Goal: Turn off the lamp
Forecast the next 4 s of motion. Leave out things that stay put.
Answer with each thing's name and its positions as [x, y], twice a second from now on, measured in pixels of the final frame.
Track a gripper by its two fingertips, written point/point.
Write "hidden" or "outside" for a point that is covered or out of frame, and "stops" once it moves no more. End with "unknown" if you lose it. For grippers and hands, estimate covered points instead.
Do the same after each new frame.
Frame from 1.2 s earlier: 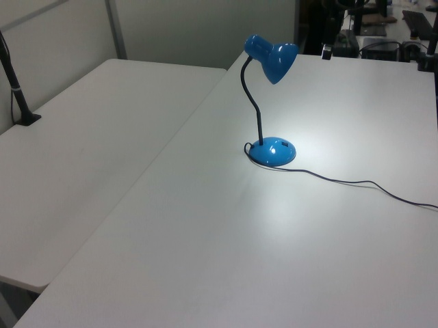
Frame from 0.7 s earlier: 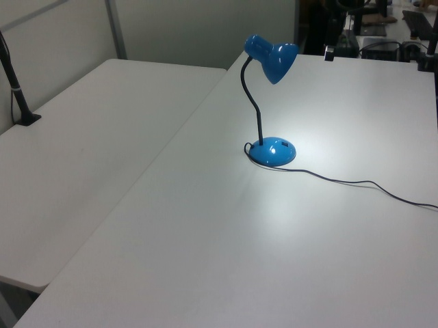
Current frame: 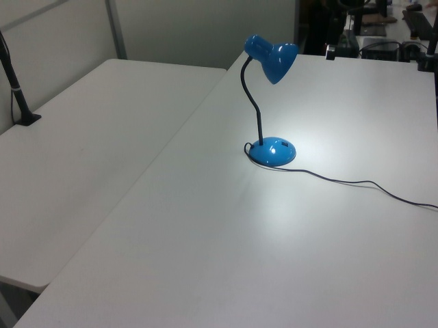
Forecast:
gripper: [335, 46]/[330, 59] [351, 52]/[358, 63] [331, 86]/[333, 94] [312, 117]/[312, 117] [296, 133]/[296, 133] [287, 143]/[287, 143] [286, 144]/[286, 144] [296, 151]/[296, 151] [333, 110]/[332, 113]

